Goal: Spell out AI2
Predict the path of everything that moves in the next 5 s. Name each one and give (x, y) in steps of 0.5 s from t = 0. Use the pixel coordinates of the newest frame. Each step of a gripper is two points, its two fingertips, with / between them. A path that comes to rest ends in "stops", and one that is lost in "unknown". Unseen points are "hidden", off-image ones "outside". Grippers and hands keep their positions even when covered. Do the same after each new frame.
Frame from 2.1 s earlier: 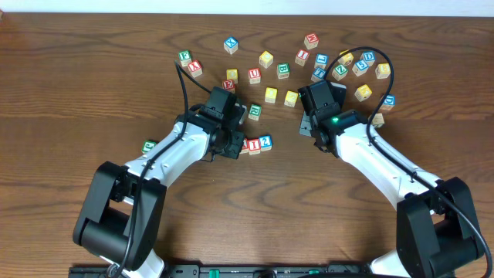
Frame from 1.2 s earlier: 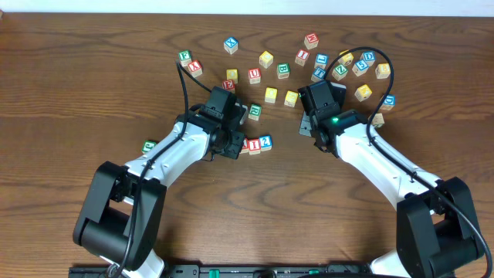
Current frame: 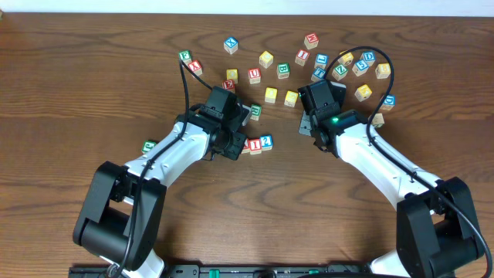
robot's left gripper: (235, 145)/(236, 146) (235, 145)/(236, 145) (222, 144)/(223, 144) (253, 161)/(254, 162) (253, 166)/(254, 167) (254, 159)/(255, 160) (252, 160)/(253, 160) (249, 155)/(250, 156) (251, 153)/(252, 154) stops
robot's right gripper: (314, 118)/(327, 121) (314, 118)/(327, 121) (314, 118)/(329, 121) (334, 108)/(349, 113) (332, 106)/(348, 109) stops

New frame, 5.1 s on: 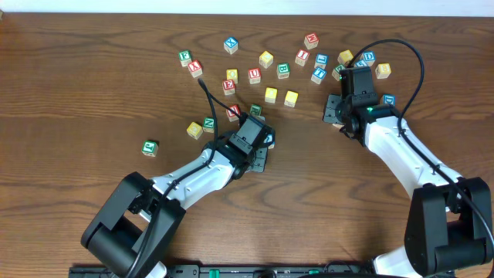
robot's left gripper: (252, 152)/(253, 152) (252, 151)/(253, 151) (251, 150)/(252, 150) (253, 152)/(254, 152) (249, 161)/(250, 162) (230, 145)/(231, 146) (228, 147)/(229, 147) (230, 146)/(232, 146) (232, 146)/(234, 146) stops

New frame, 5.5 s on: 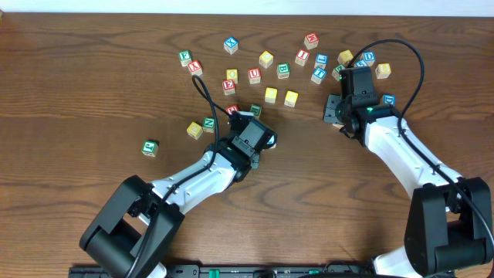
robot's left gripper: (237, 145)/(238, 145) (237, 145)/(238, 145) (236, 144)/(237, 145) (236, 144)/(237, 145) (235, 144)/(237, 144) (196, 119)/(198, 119) (159, 137)/(182, 136) (153, 140)/(190, 138) stops
robot's right gripper: (330, 105)/(346, 108) (330, 105)/(346, 108) (330, 109)/(347, 112) (331, 113)/(347, 115) (331, 112)/(347, 115) (329, 112)/(344, 114) (339, 113)/(381, 112) (343, 131)/(387, 129) stops

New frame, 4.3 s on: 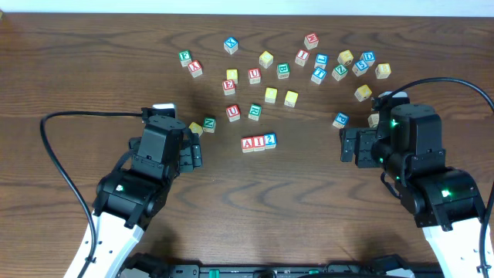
robot's left gripper: (152, 141)/(190, 138) (152, 141)/(190, 138) (152, 141)/(190, 138) (135, 154)/(176, 152) (138, 153)/(177, 157) (146, 148)/(184, 155) (157, 155)/(192, 164) stops
robot's right gripper: (343, 131)/(387, 129) (343, 131)/(387, 129) (343, 131)/(387, 129) (343, 131)/(387, 129) (342, 131)/(387, 129) (342, 131)/(387, 129) (342, 131)/(387, 129) (342, 131)/(387, 129) (342, 125)/(387, 120) (330, 153)/(370, 136) (338, 168)/(378, 154)

